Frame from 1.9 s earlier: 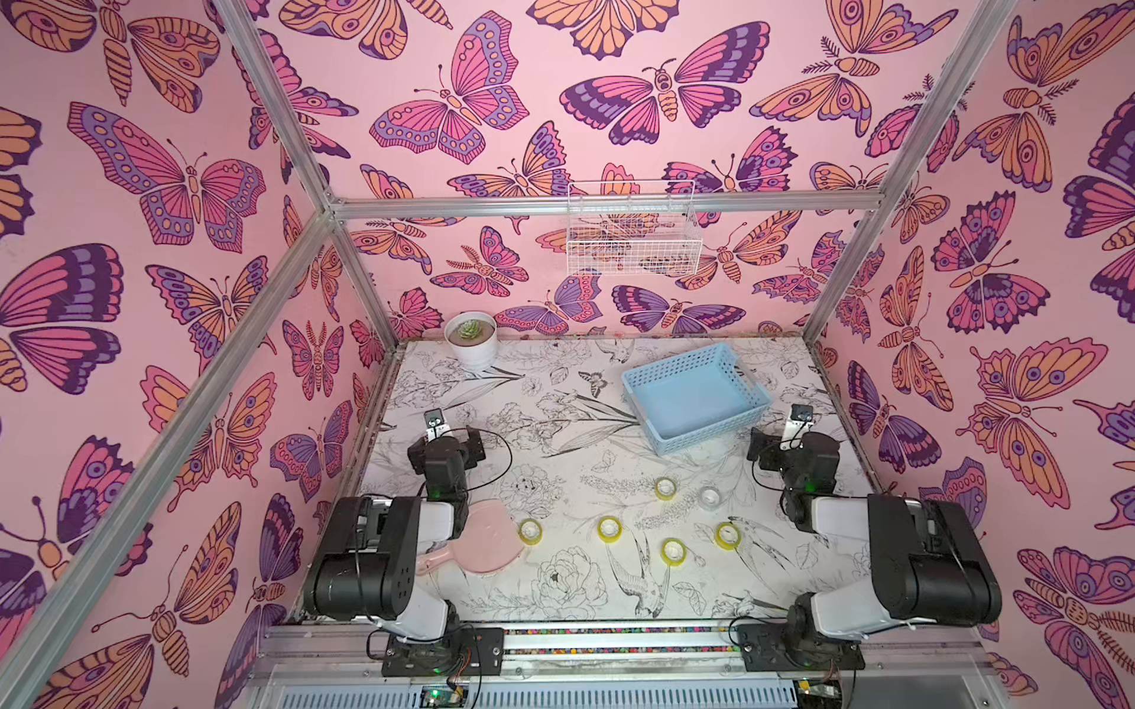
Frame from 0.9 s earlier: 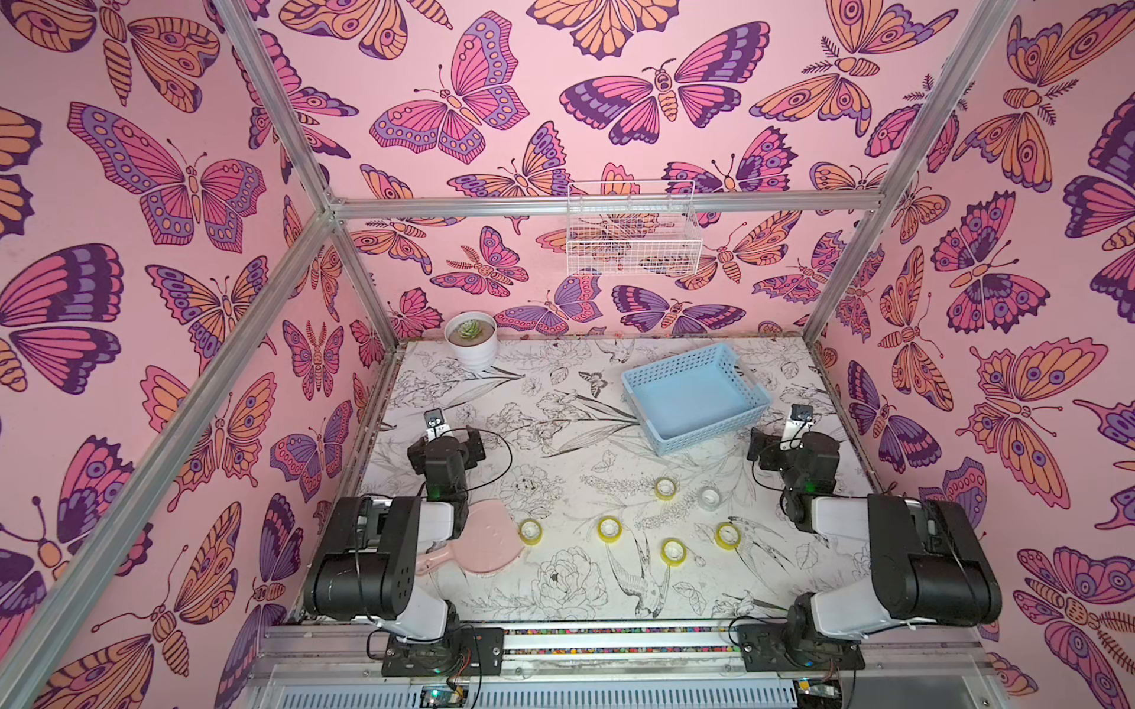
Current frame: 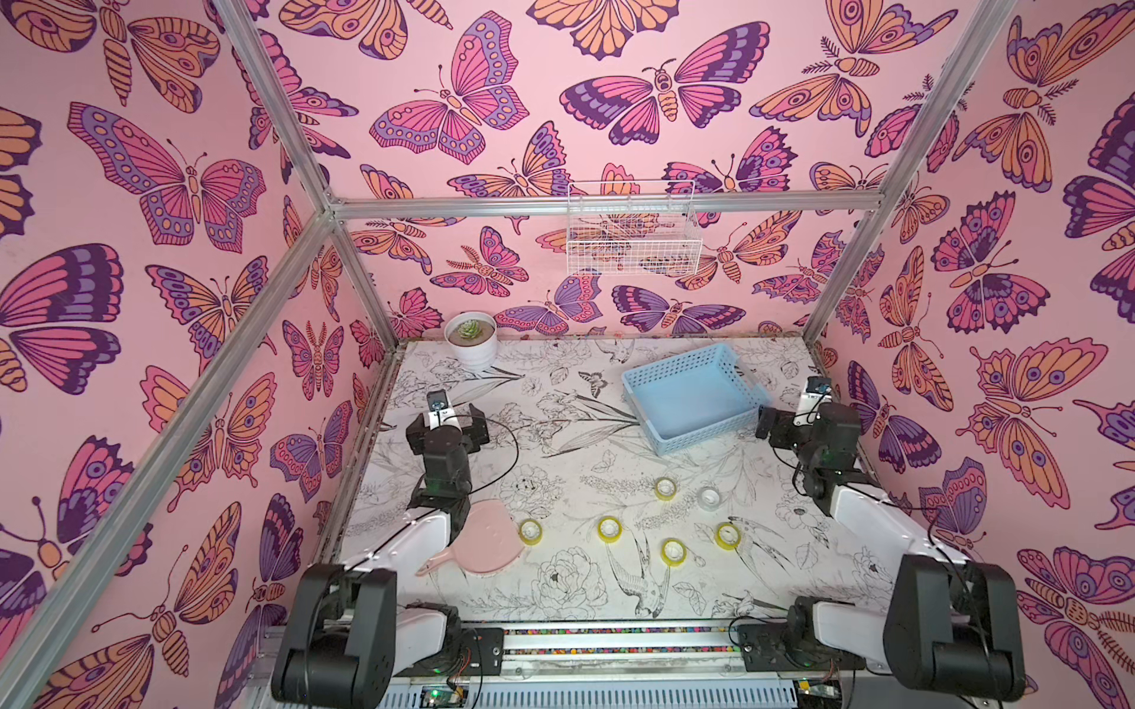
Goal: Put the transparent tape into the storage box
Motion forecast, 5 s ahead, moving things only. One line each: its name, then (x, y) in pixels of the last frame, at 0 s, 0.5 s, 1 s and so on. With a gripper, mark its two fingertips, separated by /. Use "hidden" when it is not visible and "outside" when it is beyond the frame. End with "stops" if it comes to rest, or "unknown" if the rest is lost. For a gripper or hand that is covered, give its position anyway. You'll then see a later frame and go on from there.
blue storage basket: (695, 397) (695, 397) (695, 397) (695, 397) (675, 404) (640, 414) (622, 418) stops
robot's left gripper: (423, 416)/(470, 406) (447, 363)/(497, 357) (521, 378)/(565, 373) (546, 390)/(587, 383) (559, 398)/(600, 391) (570, 400)/(611, 394) (562, 410)/(603, 404) (547, 401)/(590, 395) (533, 404)/(576, 397) (540, 408)/(583, 402) (541, 414)/(583, 408)
robot's right gripper: (761, 409)/(805, 416) (782, 393)/(824, 417) (757, 395)/(796, 410) (749, 400)/(775, 407) (741, 410)/(746, 411) (706, 425)/(712, 427) (685, 438)/(692, 440) (679, 425)/(699, 432) (677, 402)/(718, 409) (702, 474)/(732, 477) (705, 494)/(726, 498)

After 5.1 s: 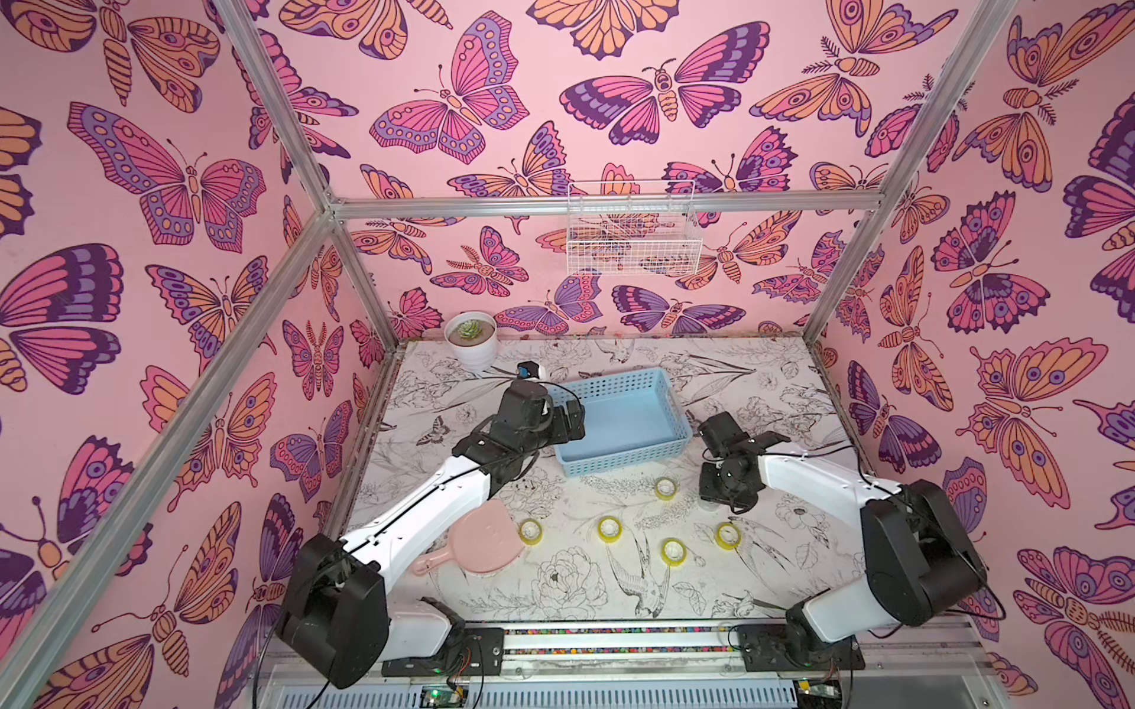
clear whitish tape roll: (709, 498) (709, 498) (709, 498) hidden hidden hidden hidden hidden (640, 404) stops
robot's left gripper: (541, 415)/(583, 410) (541, 417)/(583, 412) (539, 418)/(582, 413) (539, 417)/(582, 413) (537, 408)/(581, 405) (527, 411)/(572, 406) (523, 409)/(568, 404) (521, 409)/(566, 403) (517, 413)/(562, 409) (506, 466)/(550, 459) (503, 540)/(534, 530)
robot's right gripper: (706, 495)/(727, 500) (709, 501)/(724, 505) (716, 501)/(720, 502) (724, 472)/(730, 473) (700, 412)/(706, 413) (646, 396)/(650, 395) (638, 400)/(642, 399) (641, 405)/(649, 403) (637, 393)/(648, 391) (658, 388)/(671, 386) (670, 432)/(684, 430)

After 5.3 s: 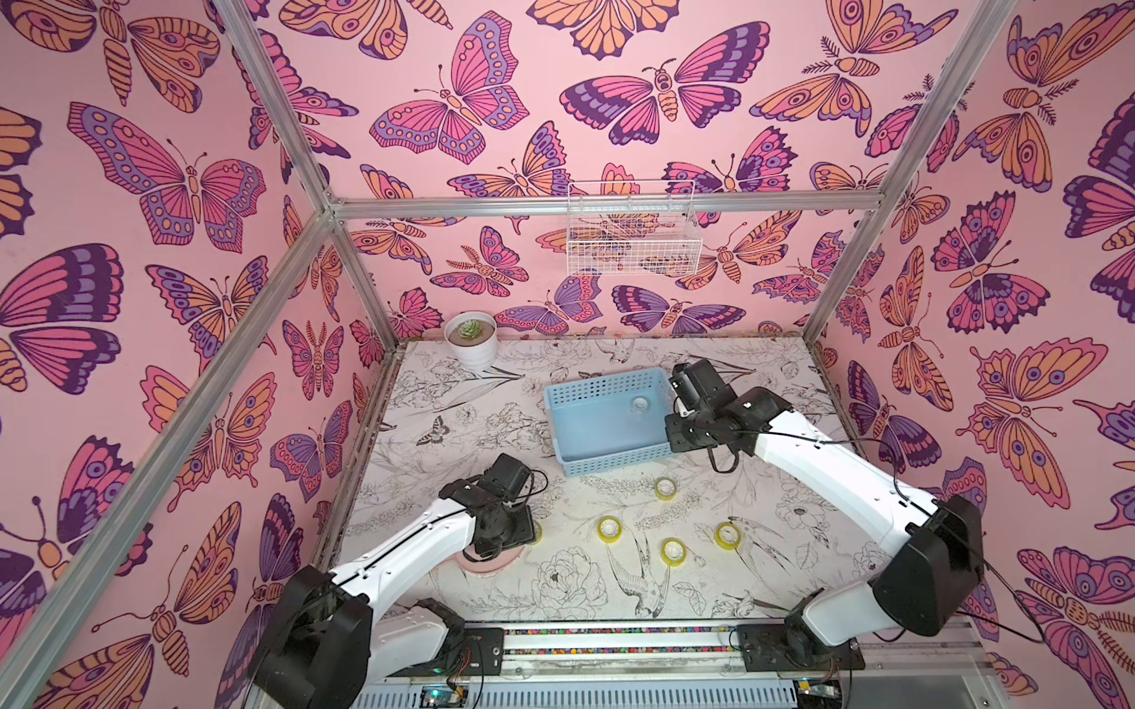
yellow tape roll: (530, 530) (530, 530) (532, 530) (534, 530) hidden hidden hidden (610, 409) stops
robot's left gripper: (501, 542)/(529, 533) (510, 535)/(531, 529) (520, 530)/(533, 527) (525, 527)/(531, 526) (536, 464)/(543, 463) (564, 415)/(571, 415) (589, 405)/(595, 405) (603, 410)/(609, 410) (611, 411)/(617, 411) stops
robot's right gripper: (672, 435)/(685, 433) (673, 433)/(686, 431) (674, 433)/(686, 431) (676, 432)/(686, 431) (678, 425)/(687, 424) (675, 422)/(695, 419) (688, 411)/(717, 409) (692, 413)/(720, 412) (689, 417)/(716, 416) stops

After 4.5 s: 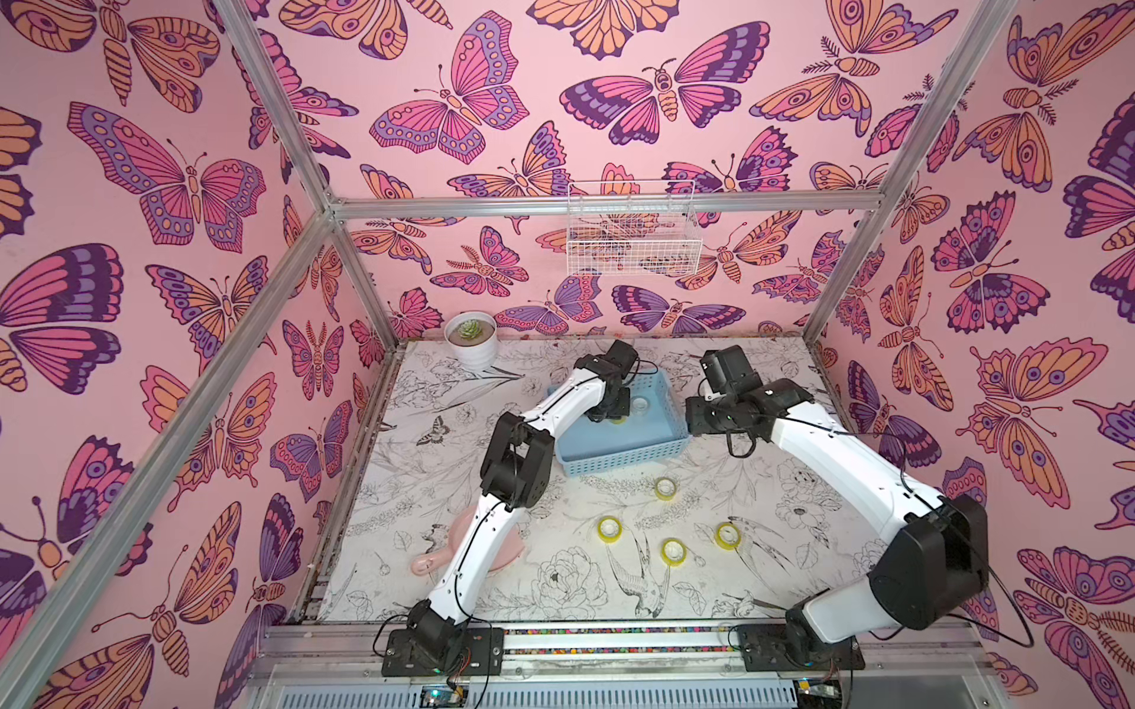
yellow tape roll: (665, 487) (665, 487) (665, 487) (665, 487) (665, 487) (665, 487) (665, 487) (674, 482) (659, 442) (654, 426) (651, 431)
robot's left gripper: (610, 414)/(617, 414) (606, 413)/(621, 414) (590, 383)/(616, 382) (548, 422)/(581, 419) (542, 435)/(574, 431) (542, 434)/(574, 430) (536, 429)/(569, 425) (537, 429)/(569, 425) (530, 435)/(563, 432) (522, 446)/(556, 443) (526, 448)/(559, 446)
robot's right gripper: (687, 418)/(713, 418) (685, 419)/(712, 419) (679, 428)/(705, 428) (675, 482)/(699, 480) (663, 488)/(684, 485) (666, 490)/(680, 488) (671, 488)/(674, 488) (678, 482)/(682, 482) (659, 411)/(663, 410) (660, 425)/(663, 424) (653, 436)/(657, 436)

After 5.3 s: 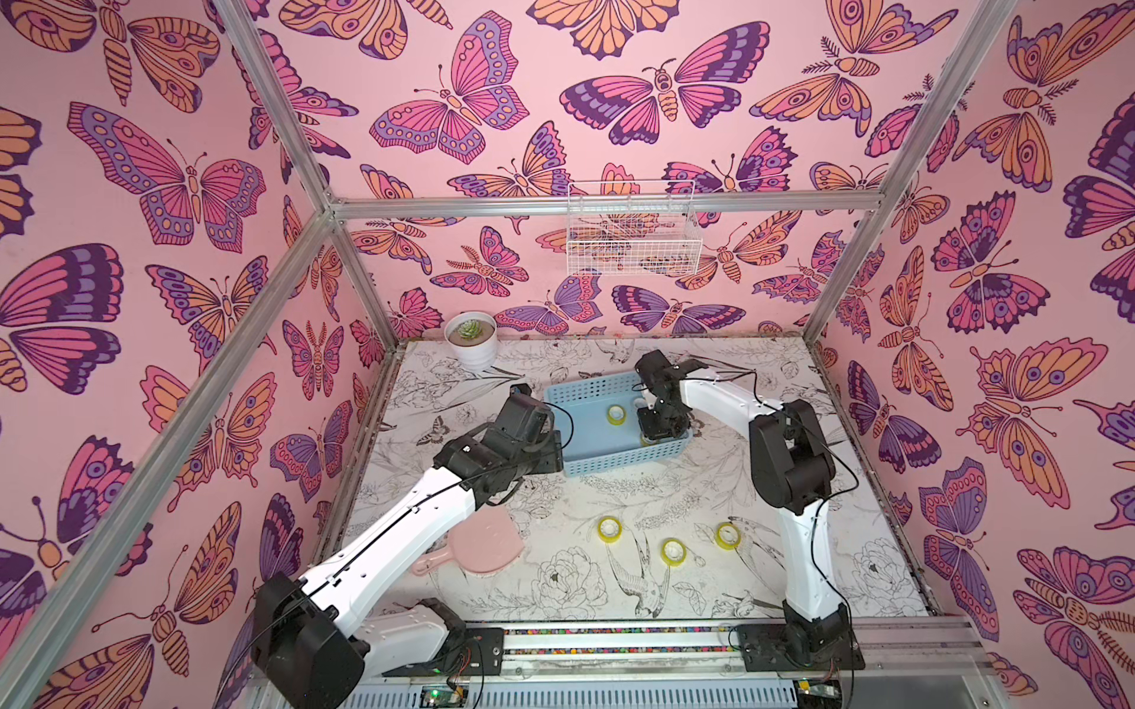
yellow tape roll: (608, 528) (608, 528) (608, 528) (608, 528) (608, 528) (608, 528) (609, 507) (612, 461) (612, 426) (615, 435) (620, 442)
robot's left gripper: (526, 449)/(560, 447) (527, 449)/(560, 447) (548, 481)/(580, 486) (568, 510)/(598, 518) (585, 519)/(611, 526) (595, 525)/(604, 527) (595, 523)/(601, 525) (597, 453)/(604, 454) (598, 426)/(605, 427) (611, 431)/(617, 432) (613, 445)/(619, 446)
robot's right gripper: (651, 438)/(659, 437) (648, 425)/(660, 423) (650, 397)/(673, 394) (666, 455)/(690, 453) (673, 455)/(697, 453) (674, 456)/(699, 454) (677, 455)/(701, 453) (678, 443)/(703, 442) (685, 434)/(710, 434) stops

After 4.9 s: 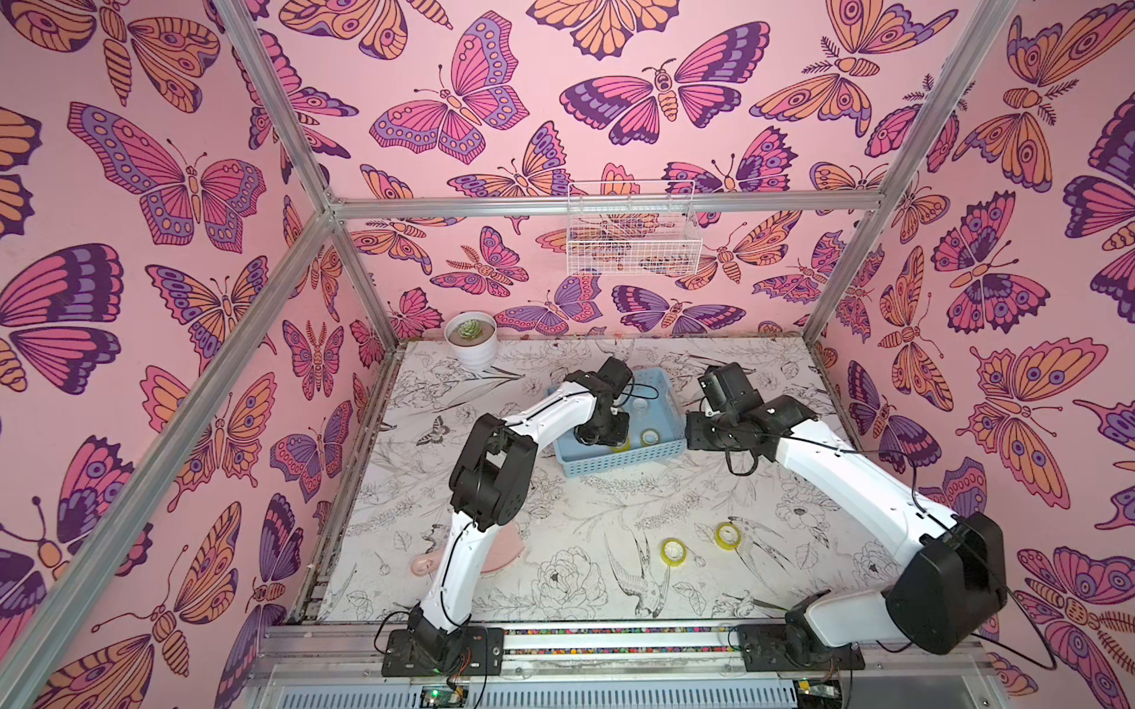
yellow tape roll: (727, 534) (727, 534) (727, 534) (727, 534) (727, 534) (727, 534) (727, 533) (725, 532) (718, 464) (649, 402) (589, 399)
robot's left gripper: (612, 443)/(618, 444) (617, 446)/(623, 447) (614, 447)/(627, 448) (609, 415)/(631, 417) (579, 396)/(607, 397) (579, 411)/(607, 412) (580, 411)/(608, 413) (581, 409)/(609, 411) (571, 422)/(598, 423) (543, 429)/(571, 427) (523, 436)/(551, 432)
robot's right gripper: (686, 434)/(711, 435) (686, 437)/(711, 438) (687, 439)/(712, 440) (694, 449)/(719, 451) (725, 518)/(750, 526) (727, 529)/(749, 539) (727, 536)/(744, 545) (732, 534)/(736, 536) (723, 467)/(728, 469) (655, 402)/(660, 402) (590, 396)/(594, 396)

